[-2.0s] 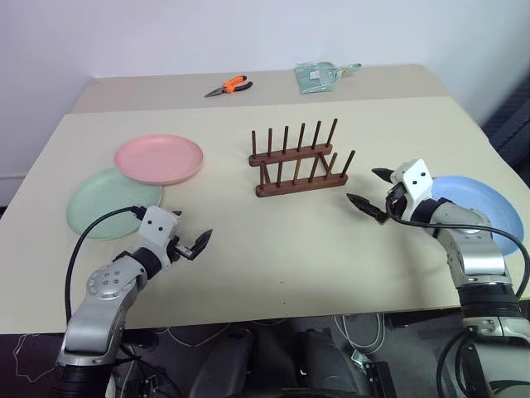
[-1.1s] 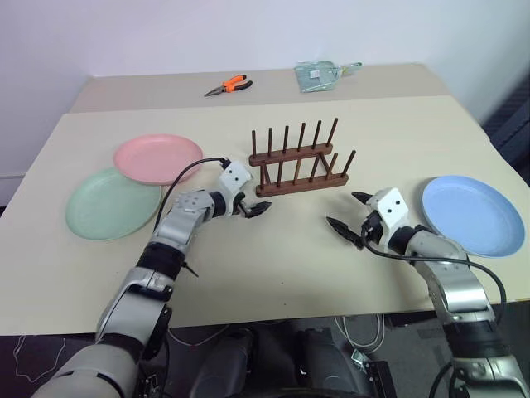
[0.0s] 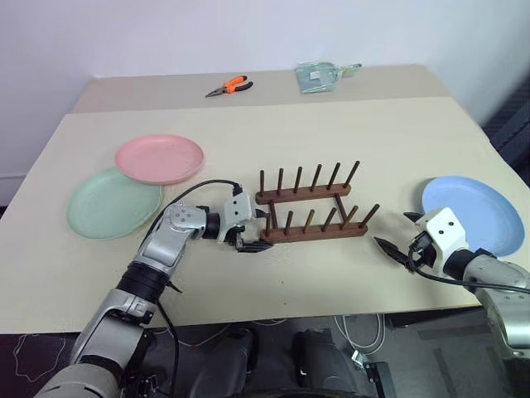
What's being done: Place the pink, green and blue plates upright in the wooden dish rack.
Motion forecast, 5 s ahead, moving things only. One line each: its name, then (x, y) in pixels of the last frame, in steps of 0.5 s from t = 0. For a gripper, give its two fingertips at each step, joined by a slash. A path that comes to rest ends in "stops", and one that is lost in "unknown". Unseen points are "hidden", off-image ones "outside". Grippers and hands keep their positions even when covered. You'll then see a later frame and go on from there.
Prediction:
wooden dish rack: (315, 208) (318, 207) (320, 175) (322, 169) stops
pink plate: (160, 159) (160, 159) (160, 159) (160, 159) (160, 159) (164, 154) (193, 131) (299, 76) (312, 74) (340, 81) (365, 105)
left gripper: (274, 245)/(269, 216) (267, 261)/(265, 254) (282, 204)/(279, 200) (282, 201)/(279, 197) (168, 122)/(137, 120) (139, 166)/(128, 168) (163, 149)/(159, 152) (251, 85)/(246, 86) (246, 81)/(228, 83) (240, 121)/(210, 115) (265, 206)/(243, 181)
right gripper: (373, 237)/(402, 213) (361, 248)/(364, 243) (337, 206)/(341, 203) (349, 197)/(353, 194) (301, 226)/(320, 196) (293, 221)/(314, 189) (295, 210)/(314, 173) (281, 167)/(291, 121) (308, 130)/(308, 124) (335, 129)/(340, 122) (358, 133)/(372, 123)

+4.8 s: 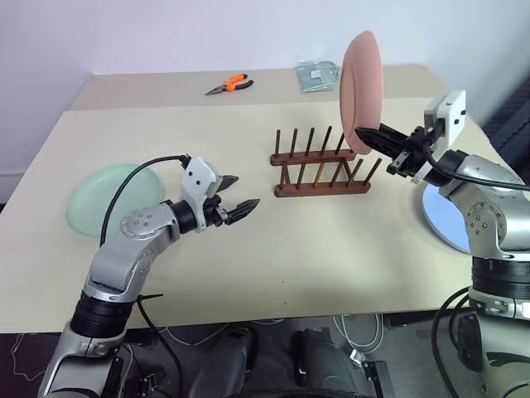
pink plate: (361, 92) (372, 124) (384, 138) (397, 140) (400, 141) (396, 140) (394, 139) (394, 139) (393, 138) (393, 138) (396, 139)
green plate: (115, 201) (115, 201) (118, 199) (122, 197) (151, 175) (220, 127) (286, 96) (316, 68) (330, 82) (334, 121) (339, 136)
left gripper: (260, 200)/(239, 177) (272, 215)/(249, 187) (217, 220)/(195, 200) (116, 218)/(98, 215) (112, 191)/(106, 194) (175, 125)/(171, 128) (220, 106)/(209, 105) (208, 133)/(183, 127) (239, 177)/(214, 164) (264, 200)/(242, 184) (266, 201)/(244, 185)
right gripper: (355, 129)/(364, 123) (363, 138)/(384, 123) (334, 155)/(357, 127) (282, 177)/(299, 133) (258, 187)/(271, 137) (256, 182)/(267, 134) (273, 156)/(281, 121) (306, 111)/(318, 97) (323, 100)/(335, 97) (322, 114)/(345, 109) (383, 85)/(429, 68)

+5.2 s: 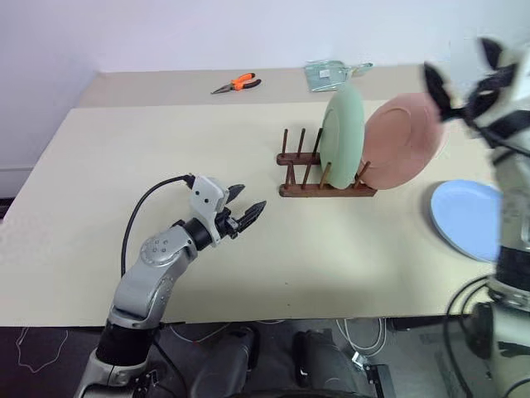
green plate: (342, 137) (335, 136) (335, 136) (335, 136) (335, 136) (336, 136) (343, 139) (350, 143) (353, 143) (338, 134) (336, 134)
blue plate: (474, 216) (474, 216) (486, 196) (422, 66) (279, 69) (285, 112) (291, 137) (293, 136) stops
left gripper: (267, 201)/(245, 185) (282, 209)/(264, 192) (278, 211)/(260, 194) (257, 200)/(238, 184) (232, 192)/(210, 178) (233, 196)/(212, 182) (240, 200)/(219, 185) (253, 211)/(233, 194) (278, 226)/(260, 206) (277, 228)/(259, 207) (279, 231)/(262, 211)
right gripper: (425, 62)/(480, 37) (416, 216)/(443, 203) (440, 202)/(447, 195) (402, 61)/(412, 59) (284, 30)/(294, 30) (283, 74)/(291, 74) (295, 68)/(313, 62) (334, 78)/(357, 66) (383, 167)/(387, 163) (361, 150)/(364, 146) (457, 90)/(461, 84)

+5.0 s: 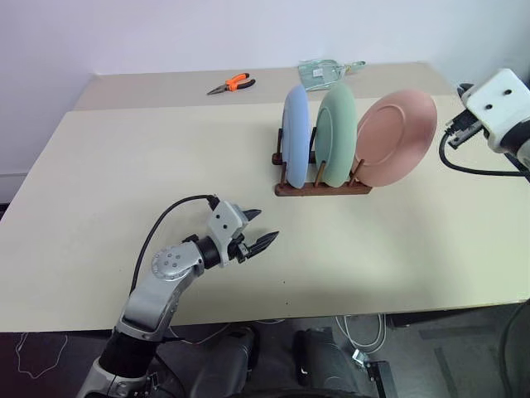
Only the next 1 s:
pink plate: (396, 138) (383, 136) (378, 135)
left gripper: (279, 231)/(262, 211) (280, 233)/(263, 212) (235, 225)/(216, 209)
right gripper: (457, 90)/(461, 84) (425, 111)/(428, 106) (419, 155)/(423, 151)

